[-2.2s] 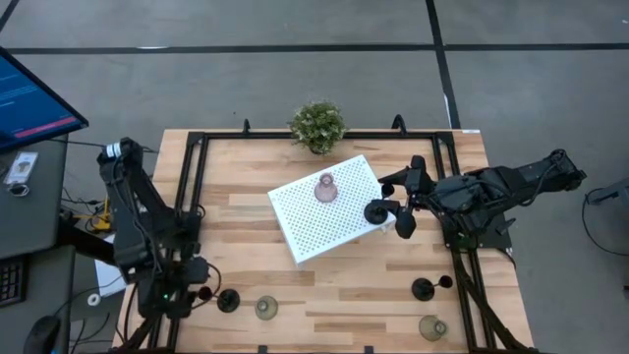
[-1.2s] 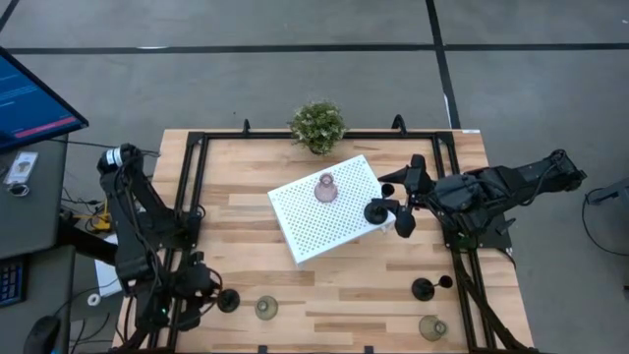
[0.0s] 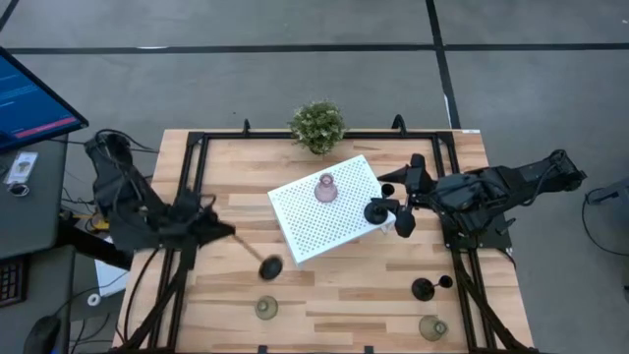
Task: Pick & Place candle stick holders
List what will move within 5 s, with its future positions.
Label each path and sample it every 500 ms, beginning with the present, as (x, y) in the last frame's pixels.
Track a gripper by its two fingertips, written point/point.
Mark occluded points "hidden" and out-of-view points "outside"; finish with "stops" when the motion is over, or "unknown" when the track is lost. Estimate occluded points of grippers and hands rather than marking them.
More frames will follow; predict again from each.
black metal candlestick holder: (255, 255) (282, 219) (300, 225) (306, 231) (305, 233) (303, 232) (301, 232) (306, 229) (310, 228) stops
left gripper: (235, 228)/(233, 233) (262, 204)/(261, 209) (288, 208)/(287, 214) (303, 215)/(301, 221) (306, 218)/(304, 224) (306, 218)/(304, 224) (307, 217)/(305, 223) (311, 215)/(309, 221) (315, 213)/(314, 220) stops
right gripper: (376, 179)/(371, 200) (387, 161)/(382, 183) (394, 156)/(389, 178) stops

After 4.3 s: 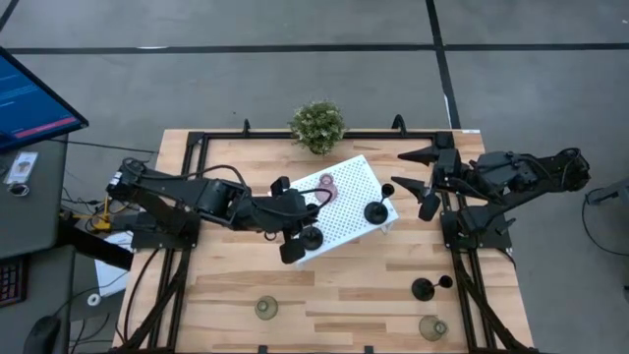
left gripper: (318, 214)/(316, 221) (315, 211)/(314, 224) (312, 208)/(311, 226) (309, 206)/(309, 229) (247, 226)/(249, 250) (226, 267)/(225, 288) (241, 284)/(240, 302) (249, 289)/(248, 306) (256, 292)/(254, 310) (257, 293)/(256, 312) (259, 295)/(258, 313)

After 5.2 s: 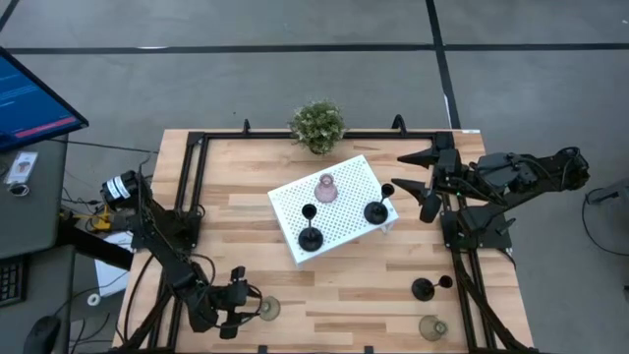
green glass candle holder: (268, 308) (272, 307) (275, 305) (278, 300) (279, 297) (278, 291) (267, 281) (231, 234) (199, 195) (189, 175) (223, 177)
left gripper: (260, 296)/(259, 315) (266, 296)/(266, 315) (273, 294)/(273, 312) (281, 291)/(280, 308) (284, 288)/(284, 303) (282, 281)/(284, 292) (268, 266)/(271, 277) (228, 213)/(235, 221) (185, 178)/(195, 181) (172, 159)/(184, 162) (213, 166)/(226, 171)
right gripper: (397, 158)/(391, 179) (388, 165)/(382, 187) (385, 166)/(380, 188) (387, 165)/(382, 187) (386, 167)/(381, 188) (386, 166)/(381, 187) (392, 160)/(387, 181) (398, 154)/(393, 177) stops

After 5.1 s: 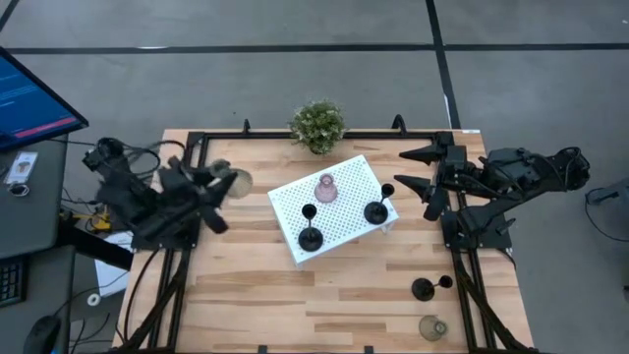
green glass candle holder: (232, 179) (266, 181) (286, 186) (292, 194) (292, 197) stops
left gripper: (223, 169)/(237, 174) (260, 171)/(273, 176) (283, 175)/(293, 183) (293, 181)/(302, 191) (294, 185)/(301, 194) (294, 184)/(301, 193) (299, 186)/(307, 195) (294, 184)/(302, 193) stops

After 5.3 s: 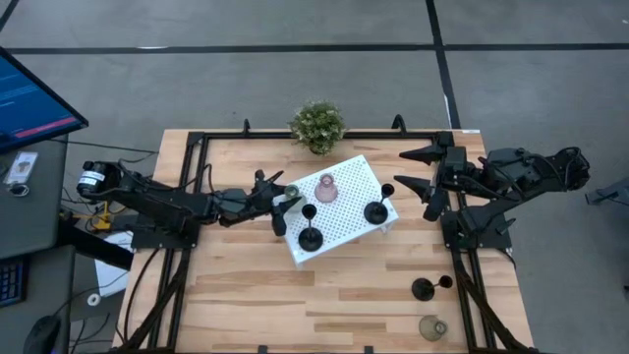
left gripper: (293, 188)/(301, 197) (291, 183)/(299, 197) (290, 179)/(298, 197) (285, 173)/(293, 195) (255, 166)/(257, 189) (235, 167)/(231, 189) (238, 170)/(234, 192) stops
right gripper: (399, 154)/(394, 176) (399, 155)/(394, 176) (399, 155)/(394, 177) (399, 155)/(394, 177) (410, 156)/(401, 177) (421, 194)/(415, 218) (435, 233)/(430, 255) (450, 271)/(445, 292) (448, 283)/(438, 300) (443, 282)/(429, 297) (439, 279)/(424, 294)

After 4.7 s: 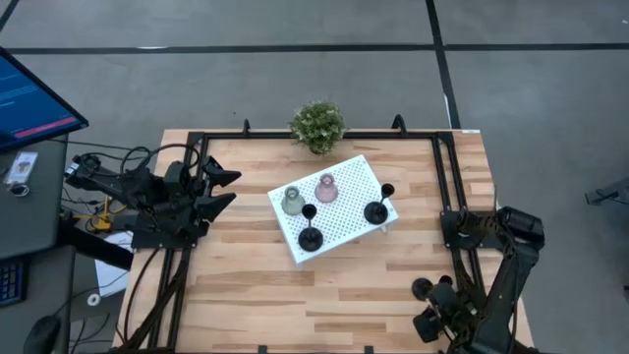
black metal candlestick holder: (429, 287) (429, 287) (429, 287) (429, 287) (429, 287) (429, 287) (420, 286) (411, 286) (396, 279) (361, 231) (346, 220)
right gripper: (441, 280)/(427, 295) (437, 278)/(423, 293) (436, 280)/(421, 295) (435, 281)/(420, 297) (447, 294)/(431, 309) (438, 280)/(426, 294) (428, 279)/(418, 290) (418, 277)/(410, 286) (404, 268)/(399, 275) (371, 222)/(366, 229) (355, 214)/(350, 223)

